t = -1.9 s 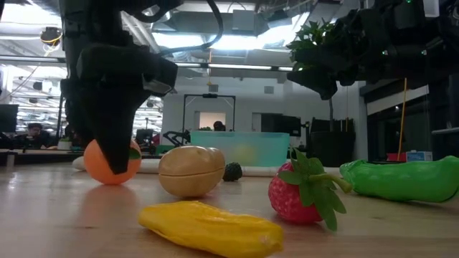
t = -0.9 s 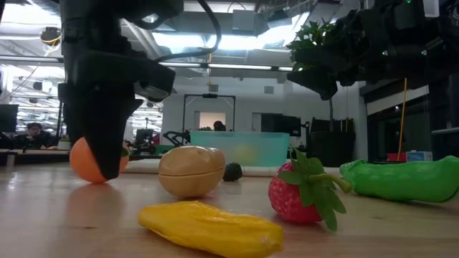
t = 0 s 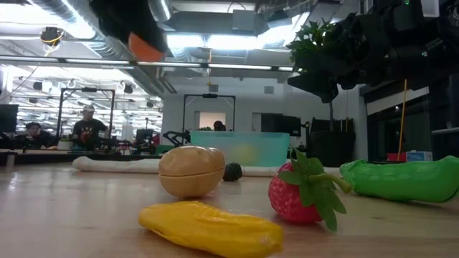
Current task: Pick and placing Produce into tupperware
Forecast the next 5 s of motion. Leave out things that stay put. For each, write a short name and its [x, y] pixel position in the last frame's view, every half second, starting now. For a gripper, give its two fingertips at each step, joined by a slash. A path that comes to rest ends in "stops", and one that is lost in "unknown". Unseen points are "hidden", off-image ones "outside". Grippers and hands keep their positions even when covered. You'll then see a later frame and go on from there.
orange toy fruit: [147, 42] [172, 46] [171, 46] [186, 66] [193, 79] [201, 88] [214, 100] [214, 100] [213, 109] [215, 130] [216, 136]
robot's left gripper: [158, 56]/[162, 50] [185, 58]/[190, 48] [191, 56]/[187, 40] [201, 75]/[205, 63] [200, 85]/[208, 77] [206, 92]/[214, 85] [221, 111]/[228, 108] [219, 99]/[224, 96] [221, 114]/[225, 112] [222, 140]/[226, 138] [222, 140]/[227, 139]
robot's right gripper: [296, 65]/[288, 83] [299, 62]/[289, 80] [303, 59]/[291, 78] [303, 60]/[291, 78] [303, 60]/[291, 78] [300, 63]/[290, 79] [298, 63]/[290, 79] [298, 65]/[290, 80] [299, 67]/[290, 82] [299, 69]/[290, 84] [299, 71]/[291, 85]

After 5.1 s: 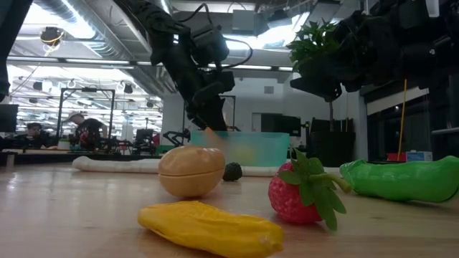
orange toy fruit: [216, 136] [214, 152] stops
robot's left gripper: [222, 140]/[227, 139] [222, 137]/[227, 135] [249, 72]/[250, 66] [230, 57]/[228, 48] [178, 45]/[172, 34] [168, 50]/[161, 41] stops
robot's right gripper: [299, 71]/[291, 85] [299, 71]/[291, 86] [287, 43]/[279, 57] [291, 41]/[281, 54] [329, 59]/[312, 72] [372, 89]/[349, 103] [393, 150]/[361, 151] [398, 194]/[361, 189] [390, 197]/[365, 194] [375, 190]/[361, 190] [373, 189]/[361, 189]

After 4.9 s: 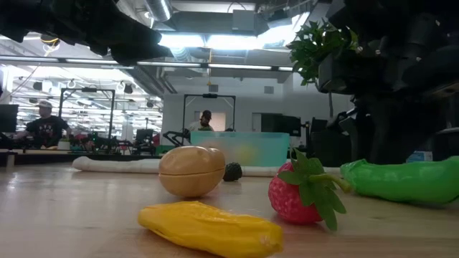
small red toy berry: hidden [352, 157] [319, 117] [314, 91] [315, 65] [312, 63] [308, 68] [305, 77] [292, 88] [269, 93] [246, 97]
robot's left gripper: [168, 52]/[161, 40] [168, 52]/[161, 40] [168, 52]/[161, 40] [168, 52]/[161, 41] [169, 52]/[162, 41] [170, 54]/[164, 44] [170, 54]/[164, 44] [170, 55]/[164, 44] [169, 57]/[163, 47] [169, 58]/[163, 48] [167, 65]/[160, 57]
robot's right gripper: [374, 189]/[361, 189] [355, 166]/[347, 168] [316, 118]/[312, 120] [312, 90]/[309, 93] [313, 59]/[308, 64] [315, 51]/[309, 56] [302, 65]/[302, 69] [302, 73]/[303, 75] [284, 86]/[287, 88] [253, 87]/[256, 89] [241, 96]/[244, 98]

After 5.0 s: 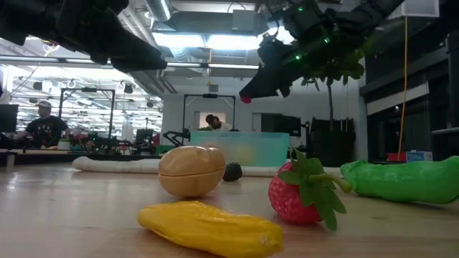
small red toy berry: [246, 97] [262, 108] [260, 105] [261, 129] [265, 146] [273, 159] stops
robot's right gripper: [241, 96]/[244, 98] [257, 107]/[259, 109] [255, 105]/[257, 107] [254, 132]/[256, 134] [254, 144]/[256, 145] [251, 139]/[256, 142] [246, 79]/[249, 85] [290, 18]/[283, 29] [303, 34]/[295, 44] stops

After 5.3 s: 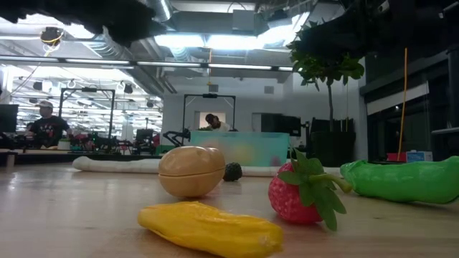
robot's left gripper: [166, 31]/[155, 18] [136, 13]/outside [101, 62]/[82, 44] [5, 103]/[4, 83] outside outside outside outside outside outside outside

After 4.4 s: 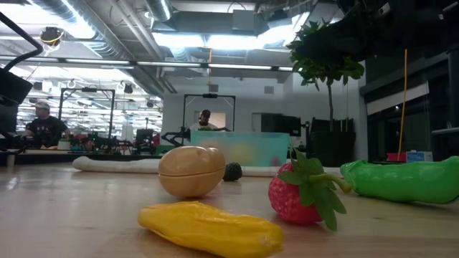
small red toy berry: hidden hidden hidden hidden [101, 102] [129, 75] [157, 49] [177, 47] [185, 75] [199, 74] [212, 73]
robot's left gripper: outside outside outside outside [108, 110]/[109, 106] [167, 52]/[168, 48] [184, 30]/[182, 24] [183, 44]/[182, 39] [189, 79]/[192, 77] [207, 78]/[210, 76] [217, 76]/[220, 74]

